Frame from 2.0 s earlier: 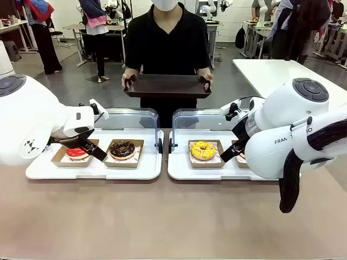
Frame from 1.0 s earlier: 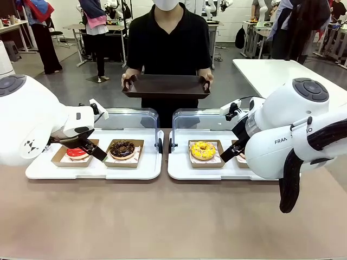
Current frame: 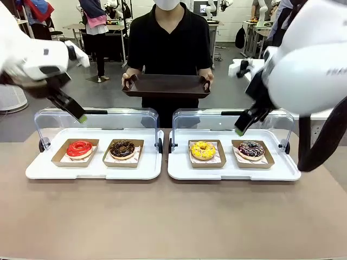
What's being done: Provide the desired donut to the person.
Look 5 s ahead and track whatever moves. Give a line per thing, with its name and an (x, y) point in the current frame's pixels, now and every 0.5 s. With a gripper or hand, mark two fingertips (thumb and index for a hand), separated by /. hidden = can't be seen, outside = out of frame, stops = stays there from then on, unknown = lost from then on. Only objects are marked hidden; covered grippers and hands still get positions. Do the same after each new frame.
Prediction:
hand on the left: (125, 79)/(128, 87) (125, 77)/(128, 86) (126, 78)/(128, 86) (126, 78)/(128, 87) (127, 79)/(128, 87) (129, 79)/(128, 87) (130, 79)/(128, 88) (131, 80)/(127, 88) stops
hand on the right: (210, 77)/(206, 88) (211, 77)/(207, 87) (211, 77)/(207, 87) (211, 78)/(207, 88) (211, 78)/(207, 88) (210, 78)/(207, 88) (210, 78)/(207, 88) (213, 68)/(214, 76) (214, 61)/(219, 69) (204, 79)/(204, 94) (203, 82)/(204, 97)
robot's left gripper: (84, 122)/(64, 107) (74, 107)/(52, 93) (77, 107)/(58, 94) (31, 92)/(45, 89) outside/(6, 98) outside outside outside stops
robot's right gripper: (259, 120)/(239, 133) (268, 100)/(246, 113) (258, 102)/(242, 112) (280, 89)/(295, 90) (319, 99)/outside (328, 87)/outside (325, 92)/(345, 91) stops

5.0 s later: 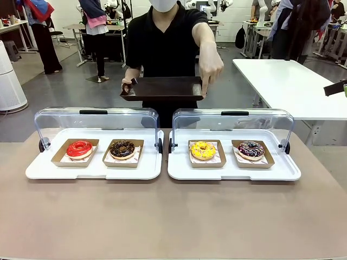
dark brown serving tray: (162, 89) (156, 89) (155, 90) (153, 90) (154, 89) (157, 88) (162, 88) stops
hand on the left: (131, 82)/(127, 91) (124, 83)/(120, 92) (122, 83)/(119, 92) (121, 83)/(117, 92) (121, 83)/(118, 91) (125, 81)/(122, 89) (130, 80)/(126, 88) stops
hand on the right: (203, 82)/(204, 97) (198, 85)/(200, 101) (196, 84)/(198, 100) (195, 83)/(196, 100) (195, 83)/(196, 99) (198, 83)/(199, 99) (203, 83)/(204, 99) stops
robot's right gripper: (325, 92)/(345, 91) (325, 92)/(345, 91) (325, 92)/(345, 91) (299, 108)/(312, 115) (234, 123)/(241, 139) (232, 128)/(238, 144) (230, 129)/(237, 145) (229, 129)/(236, 145) (222, 147)/(228, 165) (220, 152)/(225, 172) (219, 152)/(225, 172)

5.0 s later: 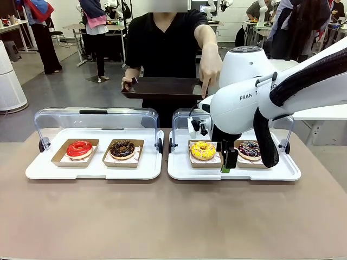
yellow donut in cardboard box: (206, 153) (206, 153) (206, 153) (206, 153) (206, 153) (206, 153) (206, 153) (206, 154) (206, 154) (204, 148) (201, 132)
hand on the right: (201, 82)/(203, 98) (201, 82)/(203, 98) (202, 82)/(203, 99) (201, 82)/(203, 99) (201, 82)/(202, 99) (200, 83)/(202, 99) (200, 83)/(202, 100) (200, 83)/(201, 100) (200, 83)/(201, 100) (204, 83)/(205, 98) (214, 82)/(213, 95)
robot's right gripper: (219, 152)/(225, 172) (219, 153)/(224, 172) (219, 154)/(223, 173) (220, 155)/(225, 173) (217, 155)/(222, 173) (216, 157)/(221, 174) (216, 157)/(221, 175) (217, 165)/(218, 169) (217, 167)/(217, 167) (217, 167)/(217, 167) (215, 164)/(215, 164)

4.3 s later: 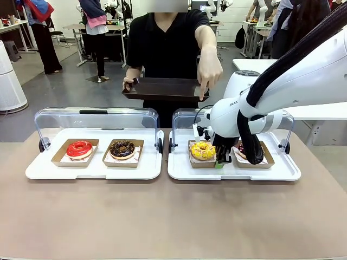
yellow donut in cardboard box: (205, 154) (202, 138) (199, 123) (196, 107) (196, 106) (196, 105) (196, 105) (195, 104) (186, 88) (174, 77) (176, 79)
dark brown serving tray: (165, 89) (166, 90) (167, 90) (168, 91) (167, 91) (165, 92) (163, 94) (161, 98) (158, 99) (156, 99) (154, 99)
hand on the left: (133, 81)/(128, 89) (132, 82)/(128, 90) (132, 82)/(128, 90) (132, 82)/(127, 90) (126, 82)/(123, 91) (121, 82)/(118, 92) (115, 83)/(114, 95) (111, 85)/(110, 98) (106, 86)/(106, 100) (104, 87)/(104, 101) (103, 87)/(103, 100)
hand on the right: (200, 83)/(201, 100) (210, 82)/(210, 96) (220, 81)/(219, 93) (230, 80)/(227, 90) (228, 81)/(224, 92) (225, 82)/(221, 94) (222, 84)/(218, 97) (220, 87)/(216, 101) (217, 88)/(213, 102) (215, 89)/(211, 103) (214, 88)/(210, 103)
robot's right gripper: (217, 167)/(217, 168) (215, 166)/(215, 166) (217, 153)/(217, 153) (214, 116)/(214, 116) (213, 112)/(213, 113) (214, 111)/(214, 112) (214, 111)/(214, 112) (214, 111)/(214, 112) (207, 97)/(207, 97) (183, 79)/(183, 79) (188, 85)/(188, 85)

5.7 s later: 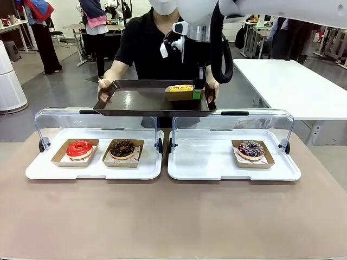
yellow donut in cardboard box: (184, 93) (185, 96) (184, 97) (181, 96) (182, 95) (187, 87) (189, 87) (192, 86) stops
dark brown serving tray: (156, 98) (155, 98) (153, 98) (150, 97) (151, 97) (157, 89) (162, 88) (166, 88) (171, 87) stops
hand on the left: (104, 86)/(104, 100) (104, 86)/(104, 99) (102, 86)/(102, 99) (99, 86)/(99, 99) (100, 85)/(100, 98) (106, 78)/(108, 90) (114, 78)/(116, 90) (122, 79)/(124, 89) (130, 79)/(132, 89) stops
hand on the right: (214, 87)/(210, 101) (213, 87)/(209, 101) (212, 87)/(208, 100) (210, 86)/(205, 99) (207, 84)/(205, 98) (213, 77)/(209, 90) (213, 78)/(210, 90) (213, 78)/(211, 89) stops
robot's right gripper: (196, 98)/(196, 99) (196, 98)/(197, 104) (195, 91)/(196, 102) (195, 89)/(197, 101) (210, 91)/(215, 105) (289, 110)/(302, 130) (294, 115)/(305, 134) (296, 113)/(307, 132) (296, 113)/(307, 132) (305, 103)/(311, 118) (334, 95)/(343, 107)

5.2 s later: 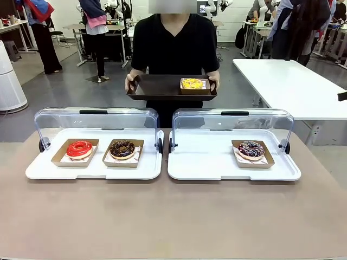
yellow donut in cardboard box: (195, 86) (195, 87) (196, 87) (195, 86) (195, 85) (192, 84) (188, 84) (185, 85) (187, 85) (191, 85) (192, 85)
dark brown serving tray: (172, 87) (173, 88) (173, 88) (172, 87) (172, 87) (169, 86) (166, 86) (162, 87) (163, 87) (167, 86) (169, 87)
hand on the left: (131, 79)/(132, 89) (131, 80)/(131, 89) (121, 77)/(119, 85) (94, 74)/(91, 82) (63, 79)/(55, 92) (61, 84)/(55, 100) (58, 87)/(54, 104) (56, 89)/(52, 106) (58, 89)/(55, 106) (64, 88)/(60, 104) (67, 87)/(63, 103)
hand on the right: (214, 79)/(213, 89) (214, 79)/(213, 90) (214, 80)/(213, 90) (213, 79)/(213, 89) (212, 78)/(212, 88) (209, 77)/(209, 87) (206, 77)/(206, 87) (203, 77)/(203, 88) (205, 77)/(205, 88) (209, 77)/(209, 87) (210, 77)/(210, 88)
robot's left gripper: outside outside outside outside outside outside outside outside outside (17, 125)/(25, 106) (38, 140)/(44, 121)
robot's right gripper: (338, 98)/outside (345, 104)/outside stops

